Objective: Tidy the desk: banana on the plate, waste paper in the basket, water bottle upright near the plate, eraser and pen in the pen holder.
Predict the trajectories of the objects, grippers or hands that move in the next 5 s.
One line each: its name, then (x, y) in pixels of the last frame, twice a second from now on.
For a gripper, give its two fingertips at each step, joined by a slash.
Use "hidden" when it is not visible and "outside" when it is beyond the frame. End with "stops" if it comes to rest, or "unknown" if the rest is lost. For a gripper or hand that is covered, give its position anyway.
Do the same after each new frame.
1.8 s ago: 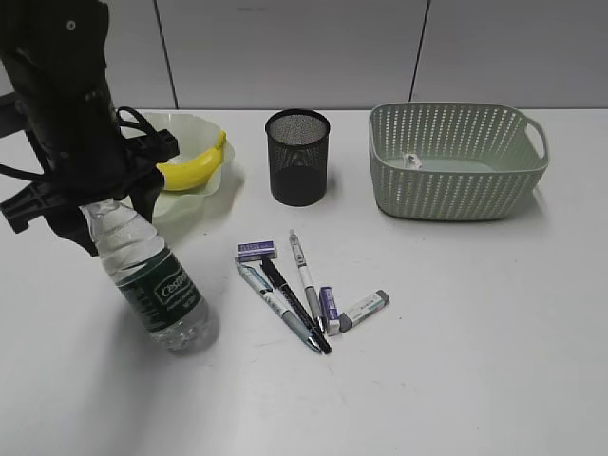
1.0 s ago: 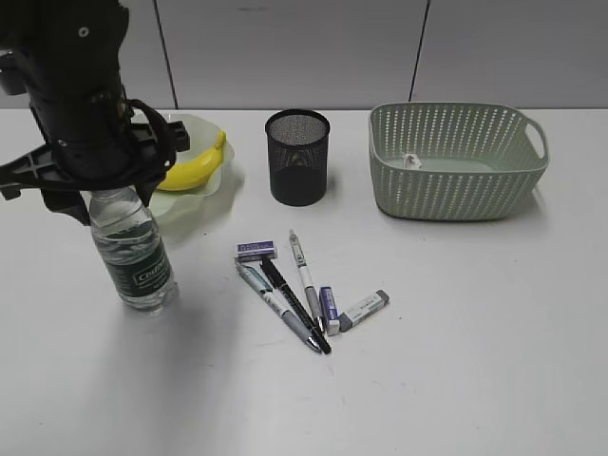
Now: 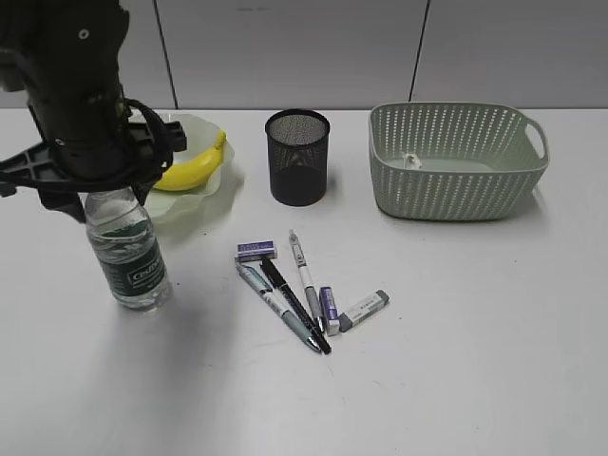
robot's left gripper: (83, 211)/(130, 197) (90, 213)/(136, 198) (87, 215)/(140, 198) (66, 217)/(132, 198) (60, 207)/(127, 188) (49, 147)/(117, 119) outside outside stops
robot's right gripper: outside outside outside outside outside outside outside outside outside (477, 187)/(497, 170) (314, 225)/(336, 213)

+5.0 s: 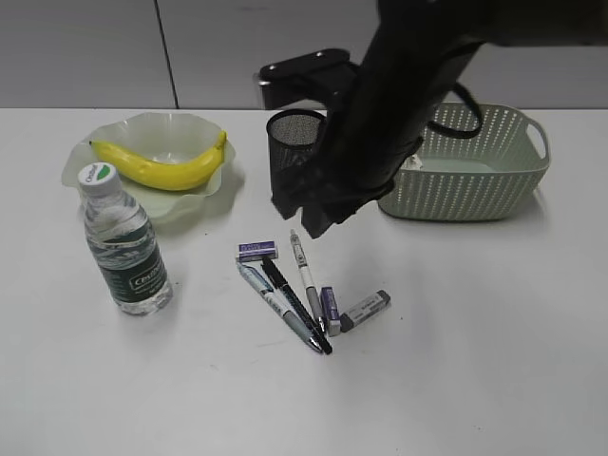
white and grey pen: (307, 280) (307, 280) (307, 281) (310, 271) (305, 191) (283, 62) (291, 77) (297, 127) (298, 141) stops
grey and white eraser: (364, 311) (364, 311) (368, 309) (389, 300) stops
purple and white eraser: (330, 311) (330, 311) (333, 309) (351, 299) stops
robot's right gripper: (314, 225)/(336, 213) (276, 258)/(298, 249) (288, 272)/(308, 264) (298, 273)/(306, 269) (288, 176)/(298, 173) (272, 32)/(282, 30) (281, 69)/(289, 67) (279, 90)/(306, 82) (382, 81)/(407, 72) (539, 131)/(567, 118) outside

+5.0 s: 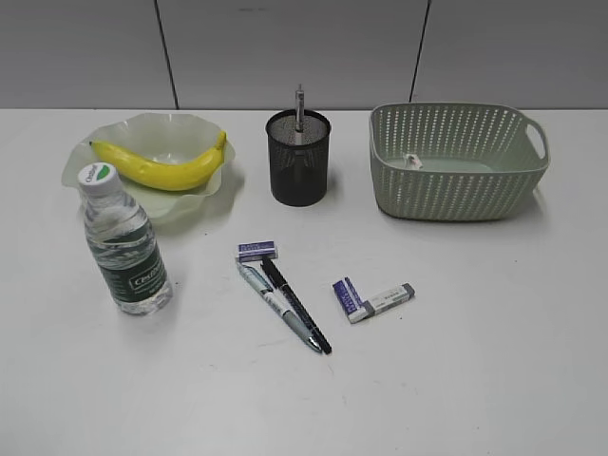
light blue and grey pen: (278, 305) (278, 305) (278, 305) (278, 305) (278, 305) (278, 305) (277, 305) (272, 308) (268, 310) (272, 263) (288, 153)
black marker pen: (295, 305) (295, 305) (295, 305) (295, 305) (295, 305) (295, 305) (297, 304) (302, 300) (307, 296) stops
robot's left gripper: outside outside/(18, 366) (169, 356)/(204, 338) (260, 343)/(290, 321) (257, 319)/(284, 301) (259, 327)/(284, 309) (263, 328)/(288, 310) (277, 315)/(299, 299) (270, 316)/(277, 311) (265, 289)/(270, 285) (265, 134)/(271, 132)

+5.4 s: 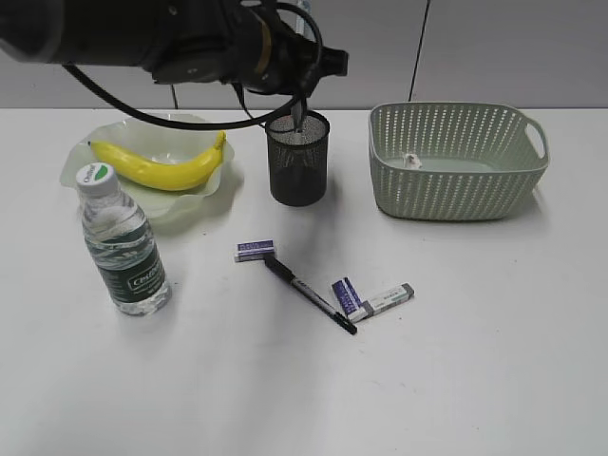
light blue and grey pen: (300, 65) (283, 80) (288, 106) (290, 144) (290, 144) (290, 144) (290, 144) (290, 144) hidden hidden hidden
robot's left gripper: (293, 74)/(299, 74) (281, 94)/(286, 93) (278, 108)/(294, 107) (260, 36)/(291, 32) outside (46, 30)/(89, 43) outside stops
robot's right gripper: outside outside outside outside outside outside outside (532, 224)/(554, 204) (286, 193)/(311, 170) (274, 254)/(297, 234) (279, 286)/(297, 270)

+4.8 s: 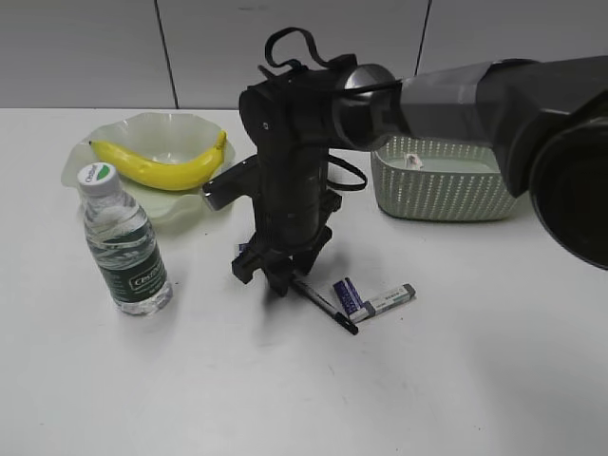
black marker pen: (310, 294) (313, 297) (277, 139) (285, 131) (293, 123) (296, 133) (296, 146) stops
robot's left gripper: outside outside outside outside outside outside outside outside outside outside/(10, 258) (302, 218)/(327, 235)
robot's right gripper: (279, 288)/(302, 268) (289, 283)/(295, 278) (255, 125)/(263, 121) (280, 19)/(289, 17) (278, 58)/(285, 57) (280, 86)/(307, 80) (370, 76)/(404, 63) (501, 86)/(544, 72) outside stops

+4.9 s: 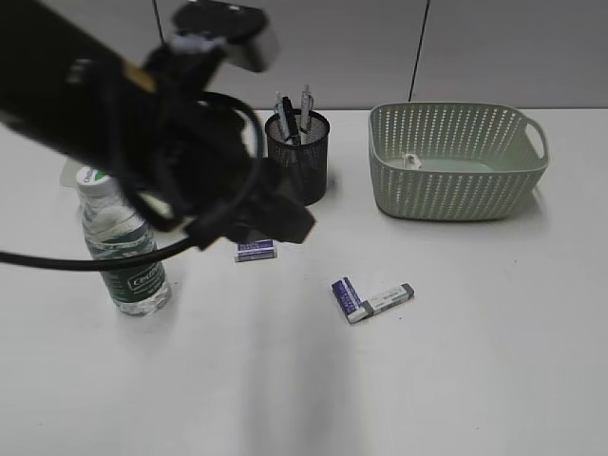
grey and white eraser: (389, 300) hidden hidden hidden hidden hidden (311, 143) (310, 154) (309, 166) (309, 173) (309, 173)
robot's left gripper: (267, 215)/(292, 231) (384, 247)/(405, 269) (389, 280)/(412, 308) (390, 291)/(398, 301) (414, 180)/(424, 190) (328, 83)/(338, 89) (303, 107)/(312, 112) (294, 98)/(312, 108) (279, 29)/(302, 40) outside/(212, 0) outside/(17, 35)

